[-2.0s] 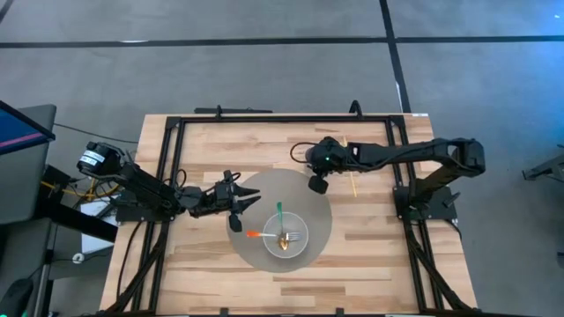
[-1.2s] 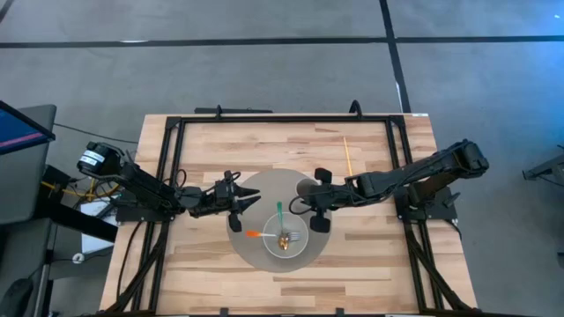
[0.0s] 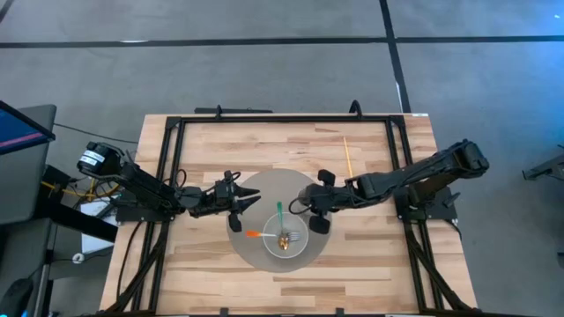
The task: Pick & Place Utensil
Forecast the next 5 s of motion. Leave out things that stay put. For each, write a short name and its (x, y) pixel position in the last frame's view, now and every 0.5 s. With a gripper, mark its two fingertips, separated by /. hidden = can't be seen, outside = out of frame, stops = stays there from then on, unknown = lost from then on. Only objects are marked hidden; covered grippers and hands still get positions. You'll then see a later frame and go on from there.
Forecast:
yellow straw: (350, 166) (350, 166) (350, 166) (350, 166) (349, 166) (347, 166) (346, 162) (345, 158) (336, 152) (325, 166) (310, 182)
robot's right gripper: (303, 205)/(304, 201) (305, 200)/(305, 196) (344, 164)/(346, 161) (349, 156)/(352, 155) (347, 158)/(349, 157) (343, 156)/(346, 155) (342, 153)/(344, 152) (339, 155)/(342, 154) (334, 153)/(334, 153) (318, 155)/(318, 155) (302, 178)/(302, 178)

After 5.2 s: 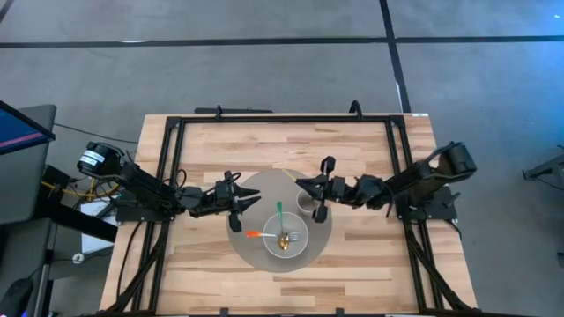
yellow straw: (302, 186) (298, 188) (292, 191) stops
robot's left gripper: (260, 192)/(261, 197) (260, 192)/(261, 197) (260, 192)/(261, 197) (260, 192)/(261, 197) (246, 191)/(246, 191) (219, 196)/(219, 197) (210, 203)/(210, 204) (213, 192)/(213, 192) (214, 185)/(214, 185) stops
robot's right gripper: (296, 181)/(296, 181) (292, 178)/(293, 176) (291, 182)/(293, 174) (301, 188)/(302, 175) (327, 180)/(329, 172) (337, 177)/(339, 170) (343, 178)/(344, 172) (356, 173)/(357, 167) (360, 177)/(361, 170) (359, 180)/(360, 173) (354, 181)/(355, 175)

